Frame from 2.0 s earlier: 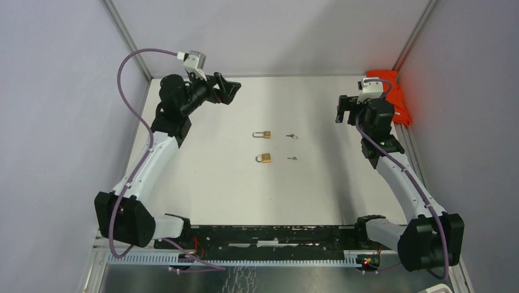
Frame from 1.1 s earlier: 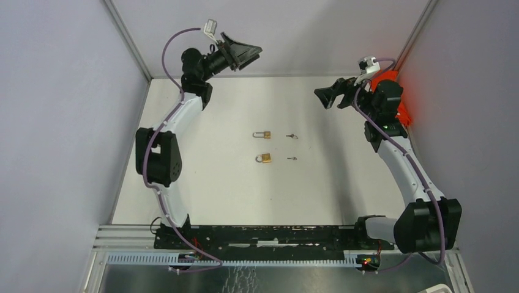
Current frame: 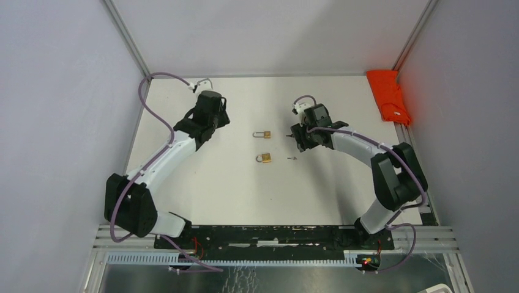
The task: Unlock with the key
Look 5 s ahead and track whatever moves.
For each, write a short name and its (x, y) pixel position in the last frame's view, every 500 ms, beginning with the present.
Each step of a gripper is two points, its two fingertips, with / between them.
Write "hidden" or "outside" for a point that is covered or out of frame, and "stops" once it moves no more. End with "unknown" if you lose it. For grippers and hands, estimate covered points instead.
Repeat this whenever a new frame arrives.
robot's left gripper: (218, 117)/(225, 115) (217, 120)/(224, 117) (218, 121)/(224, 119) (218, 121)/(224, 119) (218, 121)/(224, 119) (218, 121)/(224, 119) (218, 122)/(224, 119) (218, 122)/(224, 119) (218, 122)/(224, 119) (220, 121)/(225, 120) (237, 121)/(239, 120)
robot's right gripper: (299, 146)/(311, 141) (293, 137)/(302, 133) (292, 138)/(300, 134) (294, 138)/(297, 136) (295, 136)/(296, 136) (296, 136)/(296, 136) (294, 132)/(300, 129) (296, 134)/(301, 131) (299, 132)/(301, 131) (298, 130)/(298, 130) (291, 127)/(291, 127)

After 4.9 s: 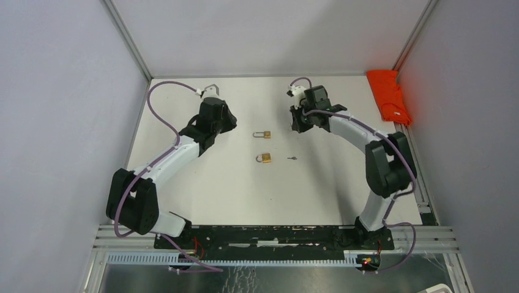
small key with ring: hidden (284, 134) (279, 133) (274, 132) (273, 132) (273, 132) (272, 131) (272, 131) stops
robot's left gripper: (232, 120)/(235, 119) (254, 117)/(255, 118) (268, 118)/(268, 119) (274, 125)/(274, 125) (274, 126)/(275, 126) (274, 125)/(274, 125) (273, 121)/(274, 122) stops
robot's right gripper: (294, 128)/(294, 128) (285, 137)/(285, 137) (280, 138)/(280, 138) (276, 132)/(276, 132) (275, 132)/(275, 132) (274, 131)/(274, 131) (274, 132)/(274, 132) (274, 133)/(274, 133) (274, 130)/(274, 130) stops

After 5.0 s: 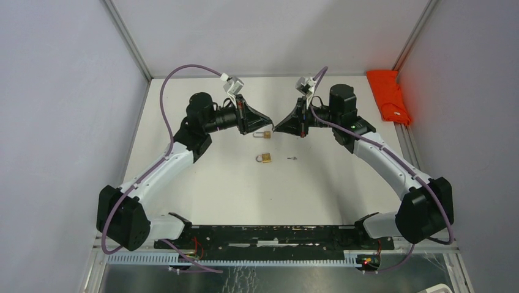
small key with ring: (273, 127) (272, 127) (271, 125) (271, 125) (271, 122) (265, 110) (261, 111) (260, 112) stops
robot's left gripper: (270, 120)/(271, 120) (270, 119)/(270, 120) (272, 119)/(272, 120) (273, 120)/(273, 120) (271, 117)/(271, 117) (264, 104)/(264, 104) (260, 99)/(260, 99) (259, 108)/(259, 108) stops
robot's right gripper: (275, 128)/(275, 128) (275, 128)/(275, 128) (274, 126)/(274, 126) (273, 125)/(273, 125) (273, 126)/(275, 122) (281, 120)/(286, 115) (276, 117)/(277, 115) (265, 115)/(267, 114) (259, 118)/(261, 116) stops

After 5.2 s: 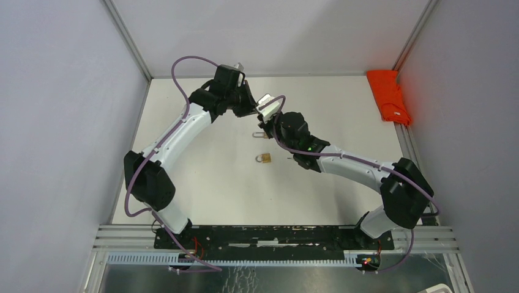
small key with ring: (259, 115) hidden hidden hidden hidden hidden (292, 116) (292, 117) stops
robot's left gripper: (261, 111)/(261, 111) (260, 111)/(260, 111) (260, 111)/(260, 111) (260, 111)/(262, 110) (258, 106)/(261, 105) (254, 106)/(254, 106) (251, 117)/(256, 118) (253, 128)/(259, 130) (254, 131)/(259, 133) (255, 130)/(256, 131) (253, 128)/(256, 129)
robot's right gripper: (260, 116)/(261, 114) (260, 115)/(260, 115) (262, 115)/(262, 115) (261, 112)/(261, 112) (270, 113)/(270, 113) (284, 118)/(284, 118) (295, 117)/(295, 117) (295, 118)/(295, 118) (296, 118)/(296, 118) (296, 119)/(296, 119) (295, 124)/(295, 124)

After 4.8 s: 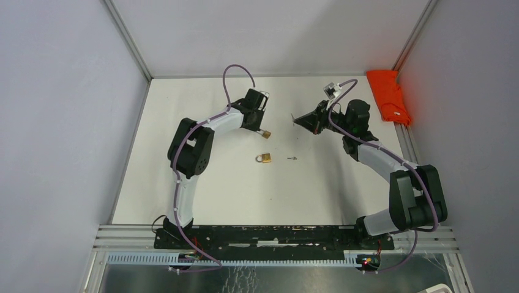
small key with ring: (293, 120) (292, 122) (293, 128) (293, 129) (292, 130) (290, 133) (288, 136) (291, 137) (294, 141) (293, 142) (290, 143)
robot's left gripper: (255, 129)/(255, 129) (251, 130)/(256, 131) (253, 129)/(258, 130) (259, 136)/(260, 137) (258, 133)/(260, 134) (257, 132)/(259, 132) (260, 113)/(268, 116) (258, 128)/(265, 130) (260, 129)/(261, 129) (260, 128)/(260, 128) (253, 127)/(253, 127)
robot's right gripper: (296, 121)/(296, 121) (295, 124)/(295, 124) (295, 128)/(295, 128) (295, 129)/(295, 129) (295, 130)/(295, 130) (288, 141)/(288, 141) (287, 140)/(287, 140) (296, 136)/(296, 136) (297, 141)/(297, 141) (296, 143)/(296, 143) (290, 146)/(290, 146)

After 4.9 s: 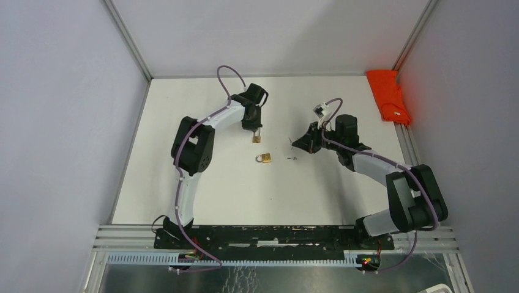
long-shackle brass padlock: (257, 135) (256, 128) (255, 120) (255, 119) (256, 120) (257, 121) (257, 120) (258, 119) (258, 119) (259, 119) (255, 123)
robot's left gripper: (255, 130)/(255, 130) (250, 108)/(250, 108) (249, 120)/(256, 119) (250, 118)/(257, 117) (251, 121)/(257, 120) (256, 117)/(262, 115) (257, 119)/(264, 117) (257, 119)/(265, 118) (259, 119)/(264, 119) (261, 119)/(261, 119) (257, 122)/(257, 122)
robot's right gripper: (293, 144)/(293, 144) (282, 146)/(282, 146) (283, 146)/(283, 146) (285, 145)/(285, 145) (285, 144)/(285, 144) (286, 143)/(286, 143) (289, 141)/(289, 141) stops

